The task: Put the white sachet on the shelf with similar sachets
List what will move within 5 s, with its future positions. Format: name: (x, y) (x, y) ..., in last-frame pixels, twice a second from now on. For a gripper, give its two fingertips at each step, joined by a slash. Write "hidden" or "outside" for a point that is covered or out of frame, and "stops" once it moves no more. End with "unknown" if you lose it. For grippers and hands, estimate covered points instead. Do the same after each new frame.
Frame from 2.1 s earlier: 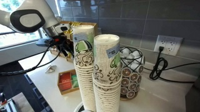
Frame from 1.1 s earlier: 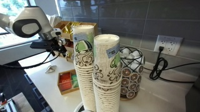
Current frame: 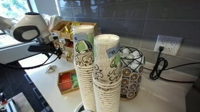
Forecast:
white sachet: (51, 69) (51, 69) (51, 69) (51, 69) (51, 69) (51, 69) (52, 69) (52, 64) (52, 55) (54, 52) (56, 49)
gripper: (60, 59)/(50, 58) (57, 61)/(46, 61) (57, 63)/(46, 63) (56, 63)/(45, 63) (56, 65)/(46, 65) (55, 67)/(49, 67) (52, 67)/(52, 67) (52, 62)/(51, 62) (51, 51)/(51, 51) (51, 50)/(51, 50) (52, 44)/(52, 44)

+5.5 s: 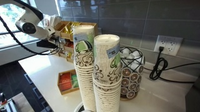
white sachet: (58, 46) (61, 44) (62, 43) (63, 43) (63, 43) (61, 46) (54, 59) (53, 61) stops
gripper: (56, 40)/(56, 40) (60, 40)/(60, 39) (61, 39)/(61, 39) (60, 38)/(60, 38) (60, 38)/(60, 38) (62, 40)/(58, 39) (62, 42)/(57, 42) (58, 44)/(50, 45) (57, 44)/(48, 46) (56, 42)/(48, 44) (52, 48)/(43, 49)

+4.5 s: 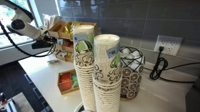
white sachet: (53, 61) (53, 61) (53, 61) (53, 61) (53, 61) (53, 61) (53, 61) (54, 61) (54, 59) (55, 56) (52, 51)
gripper: (56, 43)/(48, 44) (52, 48)/(44, 48) (49, 57)/(40, 56) (50, 64)/(41, 62) (50, 62)/(42, 60) (51, 60)/(43, 58) (54, 61)/(48, 59) (54, 62)/(52, 61) (53, 62)/(53, 62) (53, 58)/(53, 58) (50, 56)/(50, 56)

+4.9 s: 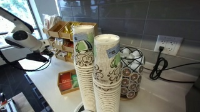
white sachet: (53, 52) (50, 48) (52, 43) (56, 41) (57, 40) (57, 41) (58, 41) (58, 41) (58, 41) (58, 41) (57, 40)
gripper: (51, 56)/(51, 56) (50, 51)/(50, 51) (51, 47)/(51, 47) (57, 43)/(56, 43) (58, 41)/(58, 41) (57, 41)/(57, 41) (58, 40)/(58, 40) (57, 40)/(57, 40) (59, 40)/(54, 40) (59, 40)/(50, 40) (57, 43)/(48, 42)

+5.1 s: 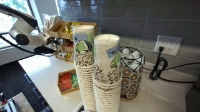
gripper: (57, 43)/(48, 42) (55, 42)/(51, 42) (53, 42)/(53, 42) (53, 42)/(53, 42) (54, 40)/(54, 40) (55, 42)/(55, 42) (57, 43)/(57, 43) (58, 43)/(58, 43) (59, 44)/(59, 44) (60, 44)/(58, 44) (60, 43)/(53, 44)

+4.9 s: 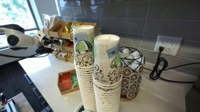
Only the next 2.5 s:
gripper: (60, 43)/(54, 44) (59, 43)/(51, 44) (59, 43)/(51, 43) (59, 42)/(50, 42) (56, 41)/(46, 41) (56, 41)/(45, 41)

